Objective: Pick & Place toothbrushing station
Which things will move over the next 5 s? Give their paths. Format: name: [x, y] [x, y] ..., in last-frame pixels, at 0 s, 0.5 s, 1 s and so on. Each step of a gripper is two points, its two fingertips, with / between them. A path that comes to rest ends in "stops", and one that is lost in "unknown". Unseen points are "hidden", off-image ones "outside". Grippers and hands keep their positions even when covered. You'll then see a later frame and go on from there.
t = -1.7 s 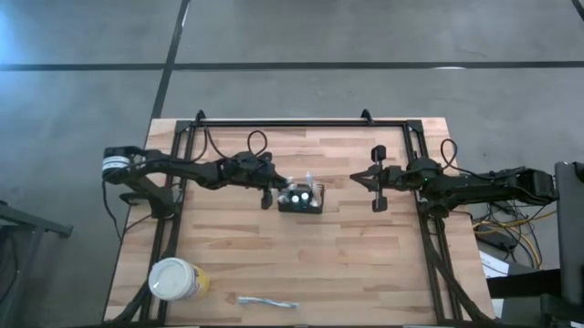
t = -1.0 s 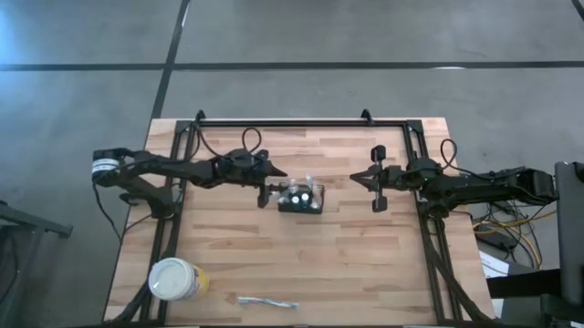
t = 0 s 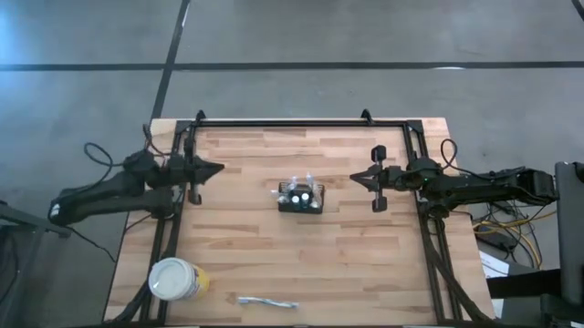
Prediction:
plastic-wrapped toothbrush: [268, 302] [268, 302] [268, 302] [268, 302] [268, 302] [268, 302] [268, 302] [268, 302] [268, 302] [268, 300] [258, 288]
robot's left gripper: [231, 167]/[231, 167] [230, 178]/[230, 178] [232, 185]/[232, 185] stops
robot's right gripper: [350, 177]/[350, 176] [349, 177]/[349, 177] [340, 178]/[340, 178] [305, 216]/[305, 216] [269, 265]/[269, 265] [261, 295]/[261, 294] [266, 306]/[268, 292] [276, 310]/[277, 297] [279, 310]/[279, 298] [281, 305]/[281, 296] [279, 294]/[279, 293]

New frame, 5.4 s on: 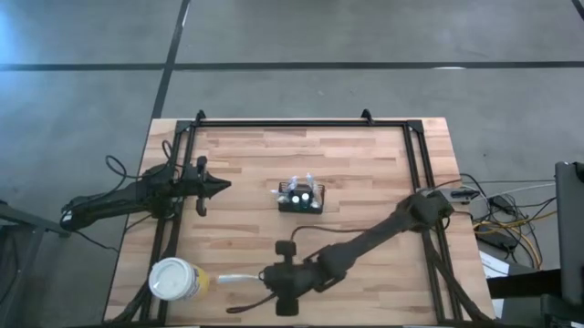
plastic-wrapped toothbrush: [249, 279] [276, 232] [308, 204] [315, 197] [322, 189] [321, 184] [315, 183] [311, 182] [309, 181] [302, 178] [296, 179]
robot's left gripper: [232, 184]/[232, 185] [232, 183]/[232, 184] [232, 183]/[232, 184] [230, 178]/[230, 179] [240, 160]/[240, 166] [282, 153]/[282, 167] [302, 159]/[300, 173] [306, 163]/[304, 177] [307, 170]/[307, 172] [306, 169]/[305, 170] [277, 161]/[277, 162]
robot's right gripper: [266, 279]/[266, 278] [289, 238]/[289, 237] [313, 207]/[314, 206] [329, 202]/[330, 202] [335, 181]/[335, 180] [322, 184]/[322, 184] [314, 183]/[314, 182] [309, 180]/[309, 179] [308, 180]/[309, 179] [309, 183]/[310, 176] [314, 181]/[316, 169]

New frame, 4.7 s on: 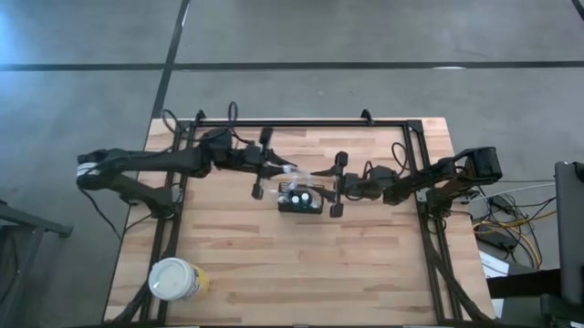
plastic-wrapped toothbrush: [297, 177] [294, 180] [291, 183] [289, 186] stops
robot's left gripper: [296, 164]/[296, 165] [271, 161]/[271, 162] [278, 172]/[278, 173] [290, 177]/[290, 178] [293, 181]/[293, 182] [291, 183]/[291, 186] [289, 178]/[289, 188] [267, 166]/[267, 178] [227, 170]/[227, 171] [228, 178]/[228, 178] [230, 182]/[230, 182]
robot's right gripper: [309, 185]/[310, 174] [323, 179]/[325, 169] [342, 176]/[342, 176] [342, 176]/[342, 176] [342, 176]/[342, 176] [342, 176]/[342, 176] [342, 176]/[342, 176] [341, 177]/[341, 177] [350, 173]/[350, 173] [366, 179]/[366, 179] [368, 177]/[368, 177]

